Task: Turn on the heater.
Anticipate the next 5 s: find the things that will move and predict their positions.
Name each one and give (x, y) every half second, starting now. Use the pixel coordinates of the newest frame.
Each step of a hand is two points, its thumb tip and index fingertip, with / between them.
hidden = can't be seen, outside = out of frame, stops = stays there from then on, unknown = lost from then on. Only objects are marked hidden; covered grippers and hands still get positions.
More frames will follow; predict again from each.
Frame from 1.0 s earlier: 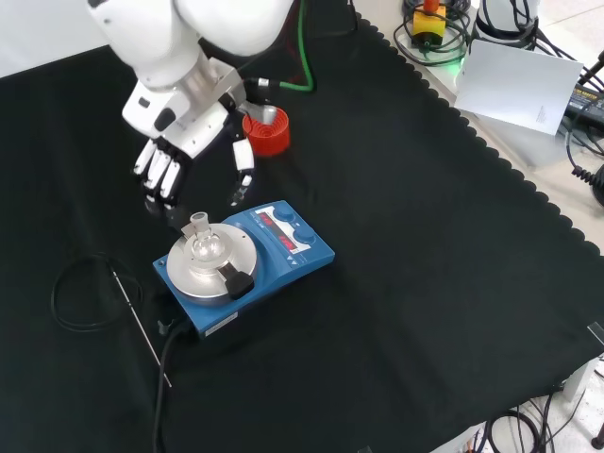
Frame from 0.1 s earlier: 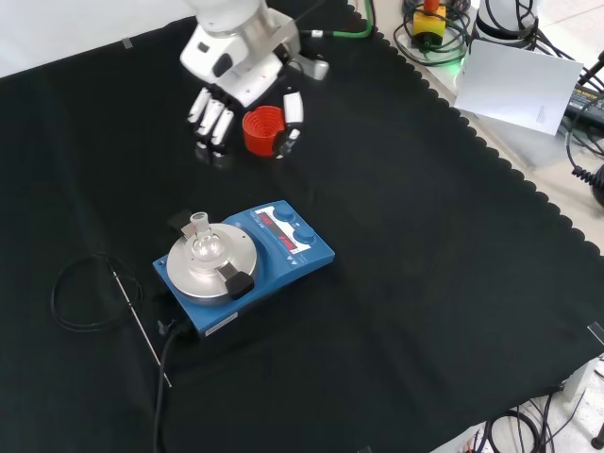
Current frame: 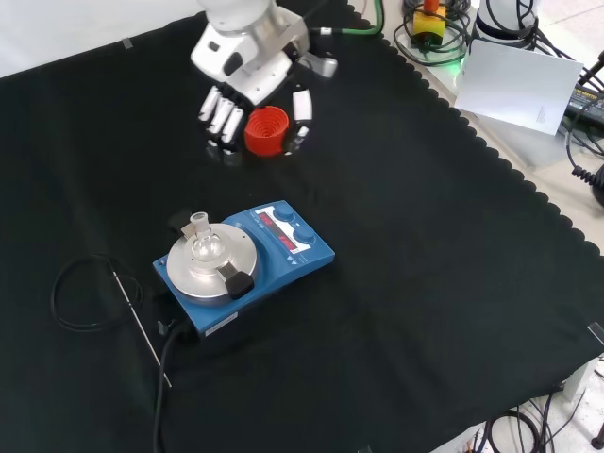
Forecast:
white five-fingered robot hand: (288, 154)/(233, 160) (323, 151)/(271, 161) (327, 165)/(277, 182) (331, 171)/(286, 192) (340, 178)/(296, 203) (348, 187)/(302, 214) (350, 191)/(303, 221) (349, 193)/(303, 224) (349, 195)/(303, 227) stops

